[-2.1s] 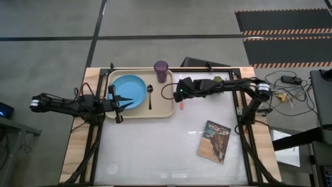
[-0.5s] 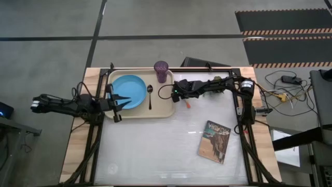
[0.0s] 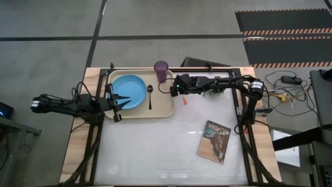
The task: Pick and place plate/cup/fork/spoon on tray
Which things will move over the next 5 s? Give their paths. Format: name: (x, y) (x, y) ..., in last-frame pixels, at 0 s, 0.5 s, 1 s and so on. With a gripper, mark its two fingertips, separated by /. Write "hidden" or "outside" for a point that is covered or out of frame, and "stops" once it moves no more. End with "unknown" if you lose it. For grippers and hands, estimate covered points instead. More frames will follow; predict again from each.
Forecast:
fork with orange handle: (181, 90) (172, 96) (163, 99) stops
robot's right gripper: (178, 89)/(178, 89) (167, 92)/(167, 92) (157, 97)/(157, 97) (156, 97)/(156, 97) (159, 96)/(159, 96) (159, 96)/(159, 96) (159, 97)/(160, 97) (159, 97)/(160, 97) (159, 94)/(160, 93) (154, 93)/(154, 93) (154, 90)/(154, 90)

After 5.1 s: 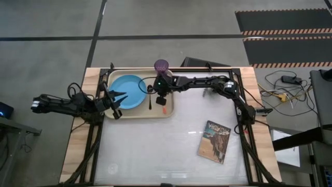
robot's left gripper: (128, 94)/(129, 96) (128, 94)/(129, 96) (128, 94)/(129, 96) (128, 94)/(129, 96) (130, 96)/(131, 98) (133, 114)/(132, 116) (132, 115)/(131, 116) (129, 115)/(129, 115) (131, 116)/(131, 116) stops
robot's right gripper: (154, 91)/(154, 91) (156, 93)/(156, 93) (158, 92)/(158, 92) (160, 90)/(160, 90) (157, 95)/(157, 95) (178, 97)/(178, 97) (199, 99)/(199, 99) (210, 101)/(210, 101) (214, 106)/(214, 106) (213, 111)/(213, 111) (213, 111)/(213, 111)

